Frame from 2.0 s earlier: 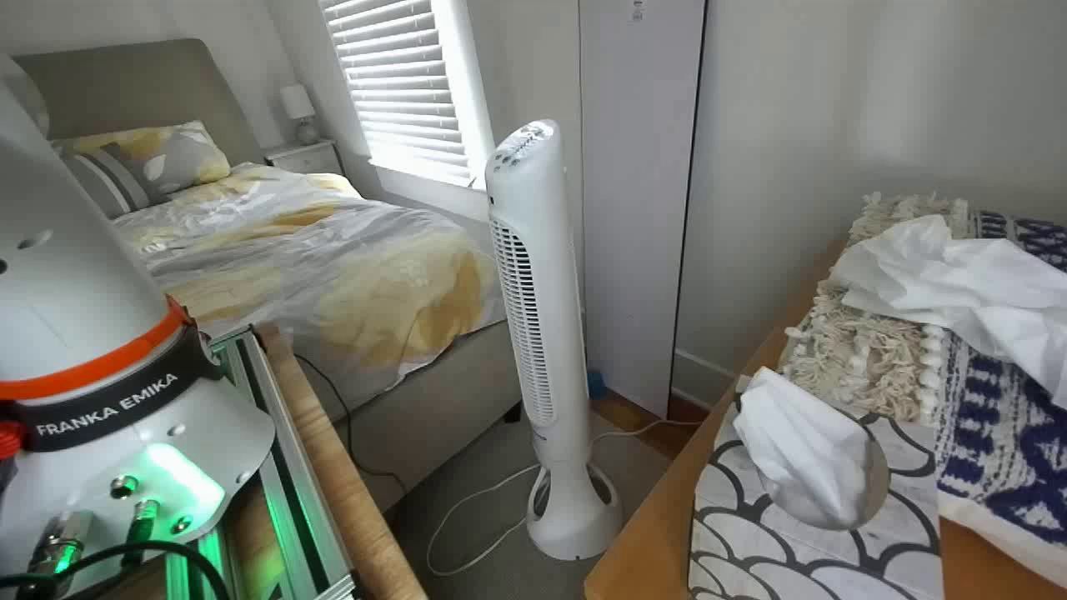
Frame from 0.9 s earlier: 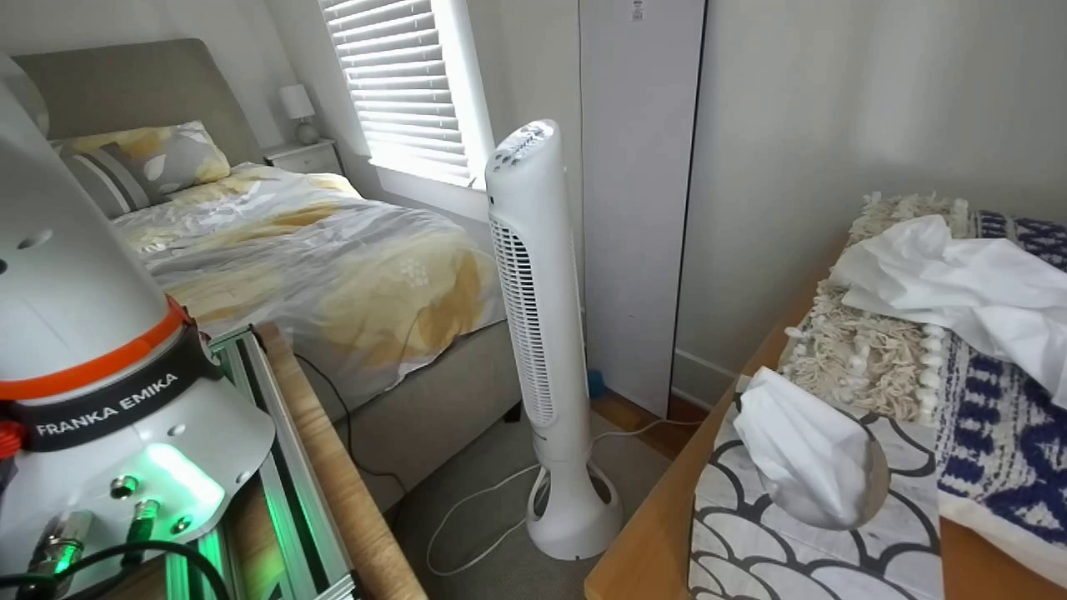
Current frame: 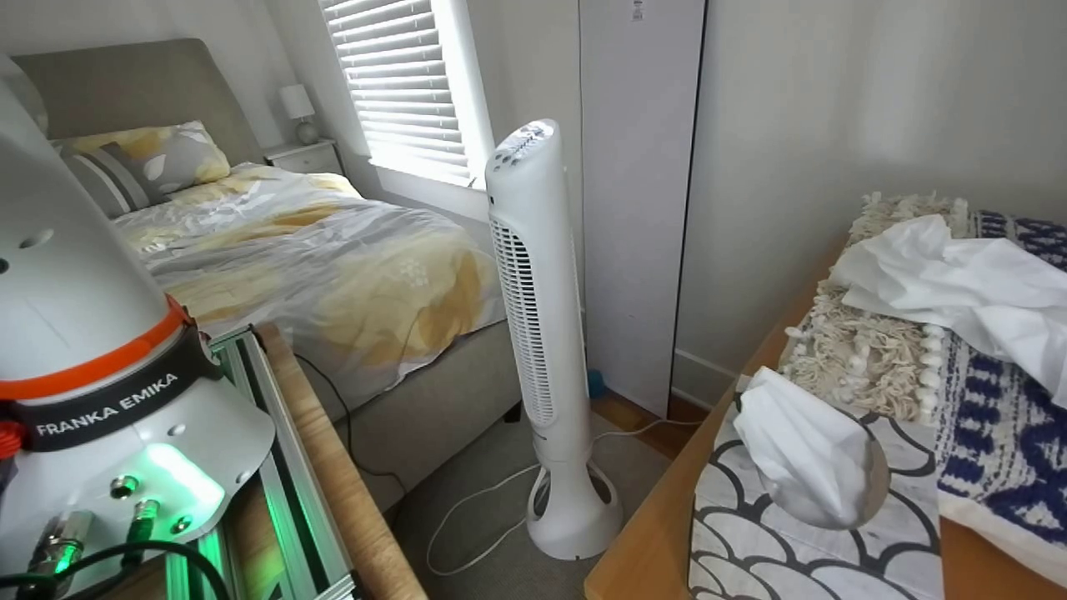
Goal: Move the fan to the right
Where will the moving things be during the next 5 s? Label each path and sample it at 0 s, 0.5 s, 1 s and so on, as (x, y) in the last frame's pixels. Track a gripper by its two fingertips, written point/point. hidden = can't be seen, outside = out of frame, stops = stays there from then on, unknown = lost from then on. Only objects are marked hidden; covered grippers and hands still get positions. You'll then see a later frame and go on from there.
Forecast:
gripper: outside outside (569, 60)/(509, 61) (573, 93)/(518, 87) (573, 89)/(518, 83) (571, 109)/(521, 103) (570, 132)/(525, 119) (555, 143)/(516, 121) (540, 153)/(518, 139) (536, 154)/(517, 140) (526, 154)/(509, 139)

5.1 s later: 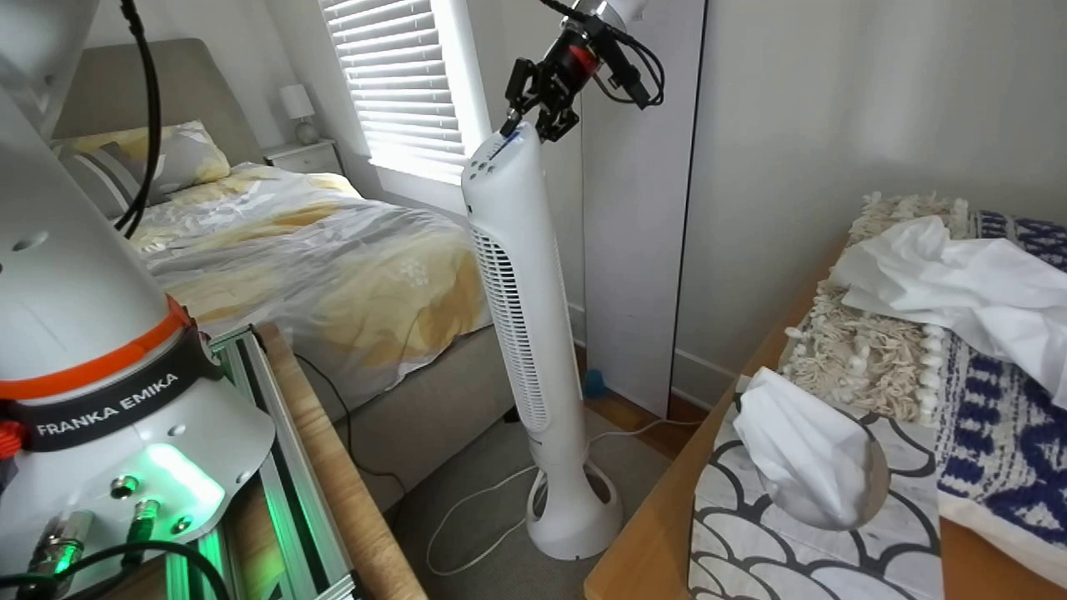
white tower fan: (537, 340) (534, 331) (539, 313) (541, 313) (559, 311) (586, 305) (613, 309) (626, 311) (645, 310) (669, 308) (664, 308)
gripper: (524, 154)/(506, 138) (512, 149)/(497, 132) (512, 135)/(497, 118) (517, 127)/(503, 108) (538, 119)/(524, 99) (572, 121)/(557, 102) (601, 129)/(587, 112) (621, 129)/(605, 110) (664, 125)/(624, 92) (706, 77)/(654, 61) (700, 35)/(642, 33)

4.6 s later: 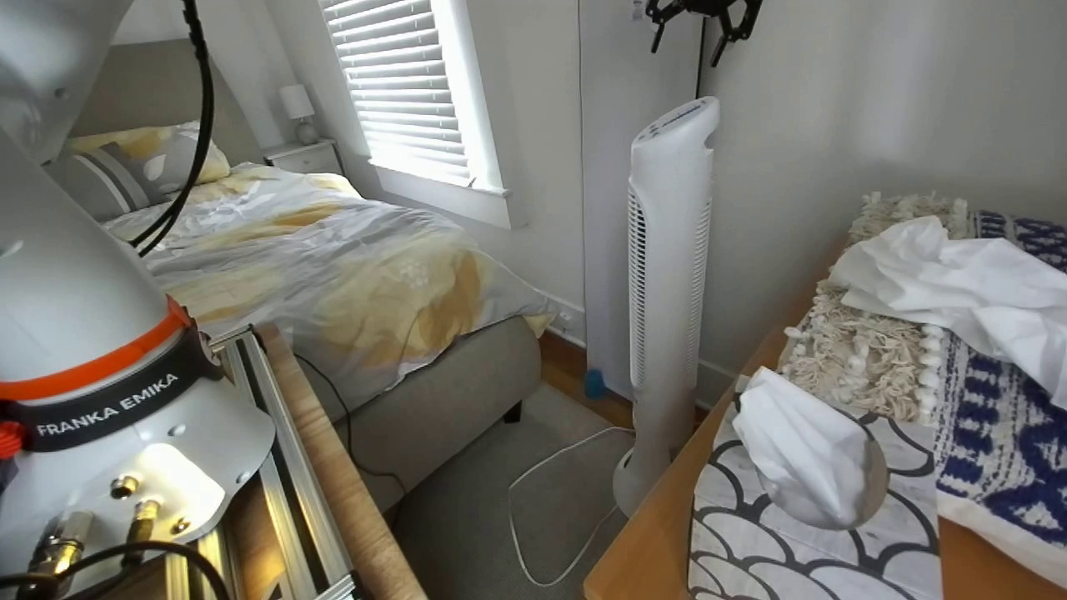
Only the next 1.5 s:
gripper: (711, 67)/(657, 54) (692, 30)/(633, 29) (657, 7)/(597, 12) outside/(593, 1)

